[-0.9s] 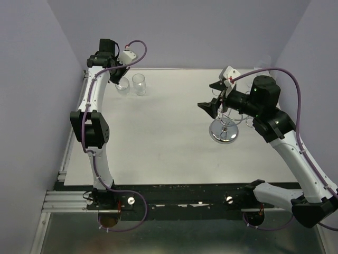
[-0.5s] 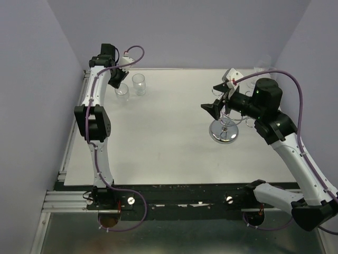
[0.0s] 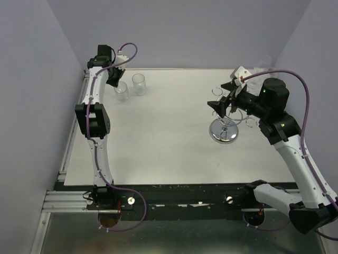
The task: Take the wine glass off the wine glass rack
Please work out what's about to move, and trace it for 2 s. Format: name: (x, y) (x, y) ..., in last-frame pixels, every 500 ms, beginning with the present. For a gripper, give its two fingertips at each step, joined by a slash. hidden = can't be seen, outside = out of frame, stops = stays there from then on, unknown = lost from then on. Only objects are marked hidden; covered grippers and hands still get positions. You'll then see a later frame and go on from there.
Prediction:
clear wine glass: (121, 91) (126, 87) stops
robot's left gripper: (117, 86)/(117, 86) (120, 82)/(120, 82) (117, 77)/(124, 79) (104, 61)/(120, 64) (98, 54)/(118, 56)
robot's right gripper: (209, 101)/(221, 86) (213, 100)/(227, 85) (215, 100)/(229, 86) (218, 90)/(234, 78) (235, 83)/(257, 80)

